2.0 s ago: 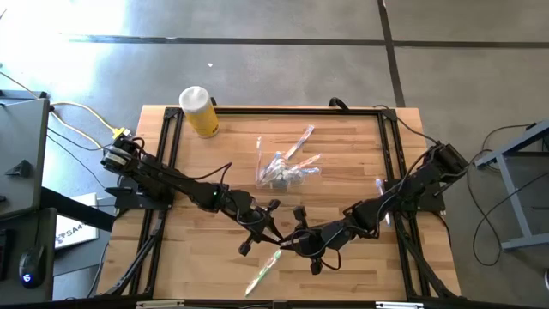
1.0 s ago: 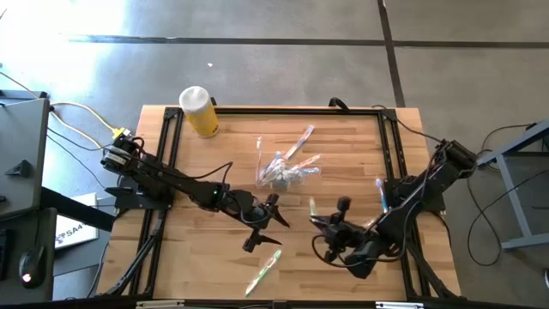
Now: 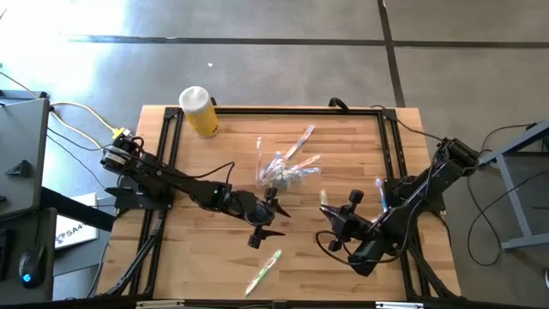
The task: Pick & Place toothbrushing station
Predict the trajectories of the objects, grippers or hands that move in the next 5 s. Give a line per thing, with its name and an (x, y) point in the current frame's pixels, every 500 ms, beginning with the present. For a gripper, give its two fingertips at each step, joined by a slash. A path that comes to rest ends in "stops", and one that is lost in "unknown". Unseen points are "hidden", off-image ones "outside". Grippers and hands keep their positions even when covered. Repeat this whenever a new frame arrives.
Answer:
pale green wrapped toothbrush: (325, 209) (325, 208) (325, 207) (325, 207) (323, 209) (318, 203) (319, 182) (303, 172) (290, 167) stops
robot's left gripper: (291, 217)/(285, 234) (290, 217)/(284, 234) (289, 215)/(285, 232) (287, 215)/(282, 232) (286, 215)/(281, 232) (284, 214)/(279, 231) (270, 210)/(267, 226) (263, 209)/(260, 225) stops
robot's right gripper: (321, 206)/(321, 206) (322, 206)/(322, 205) (321, 205)/(321, 204) (321, 205)/(321, 205) (319, 208)/(319, 207) (313, 207)/(313, 207) (317, 185)/(317, 184) (307, 175)/(307, 174) (299, 173)/(299, 172) (299, 172)/(299, 171) (298, 179)/(300, 171)

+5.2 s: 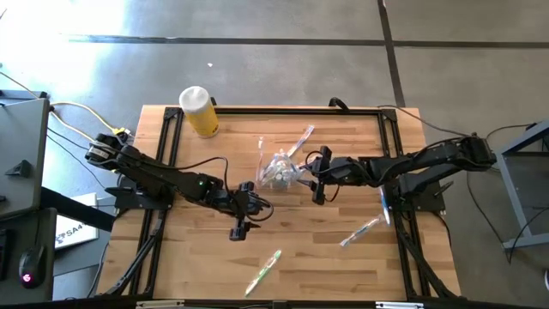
robot's left gripper: (263, 210)/(261, 226) (264, 210)/(261, 226) (264, 210)/(261, 226) (264, 210)/(261, 226) (261, 219)/(260, 235) (265, 245)/(266, 261) (276, 259)/(280, 275) (280, 264)/(282, 273) (277, 260)/(279, 268) (272, 255)/(275, 262) (270, 256)/(273, 262)
robot's right gripper: (297, 180)/(299, 169) (297, 177)/(300, 164) (295, 173)/(299, 159) (304, 177)/(309, 162) (313, 207)/(316, 190) (319, 228)/(318, 210) (322, 253)/(318, 235) (338, 279)/(330, 261) (348, 289)/(338, 271) (344, 291)/(335, 273) (342, 290)/(333, 272)

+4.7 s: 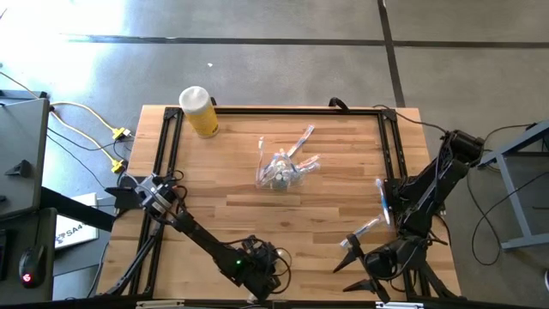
green wrapped toothbrush: (264, 275) hidden hidden (263, 226) (261, 185) (260, 172) stops
robot's left gripper: (272, 255)/(275, 262) (269, 256)/(270, 257) (272, 243)/(272, 243) (273, 215)/(273, 215) (268, 181)/(268, 181) (262, 164)/(262, 164) (264, 157)/(264, 157) (270, 164)/(270, 164) (257, 168)/(257, 168) (257, 172)/(257, 172) (257, 172)/(256, 175)
robot's right gripper: (344, 291)/(334, 274) (339, 286)/(330, 269) (326, 272)/(319, 254) (326, 260)/(324, 242) (318, 237)/(320, 221) (313, 227)/(316, 211) stops

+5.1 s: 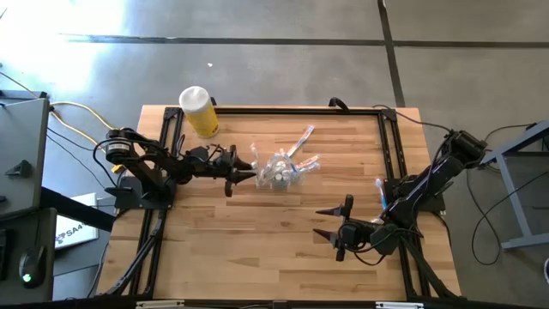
blue and white wrapped toothbrush: (361, 231) (361, 231) (361, 231) (361, 231) hidden hidden hidden (327, 209) (318, 189) (307, 169) (298, 169)
robot's right gripper: (313, 229)/(316, 213) (322, 230)/(324, 213) (349, 241)/(348, 227) (351, 244)/(350, 231) (347, 240)/(347, 229) (342, 230)/(342, 230) (328, 215)/(328, 214) (320, 210)/(320, 210) (318, 181)/(318, 180) (302, 169)/(302, 169) (294, 171)/(294, 170)

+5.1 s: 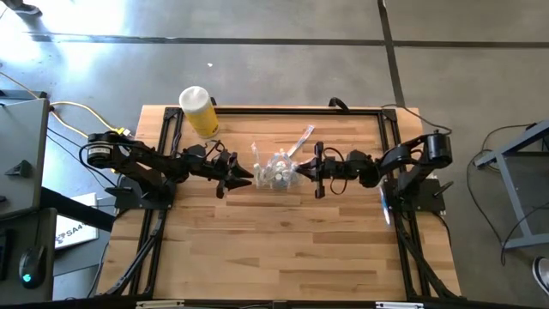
robot's right gripper: (294, 169)/(294, 169) (292, 172)/(292, 172) (292, 176)/(292, 176) (294, 178)/(294, 175) (292, 181)/(293, 170) (287, 180)/(290, 166) (300, 178)/(306, 163) (332, 206)/(335, 193) (363, 195)/(375, 190) (369, 194)/(381, 189) (371, 192)/(382, 187)

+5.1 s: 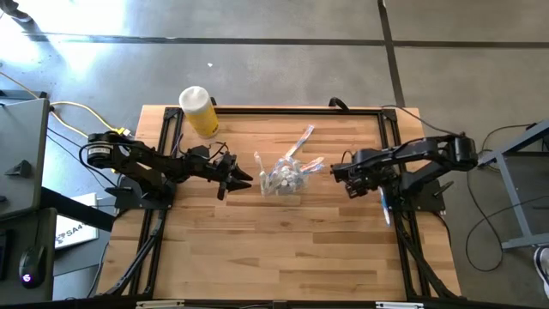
light blue wrapped toothbrush: (383, 202) (383, 202) (383, 202) (383, 202) (383, 202) (383, 202) (383, 202) (384, 203) (383, 206) (364, 211) (323, 201)
robot's right gripper: (370, 191)/(382, 186) (372, 189)/(382, 186) (372, 188)/(382, 185) (381, 195)/(391, 192) (381, 193)/(391, 190) (383, 195)/(392, 190) (376, 191)/(385, 186) (380, 194)/(385, 191) (383, 194)/(383, 194) (362, 197)/(362, 197) (320, 191)/(321, 191)

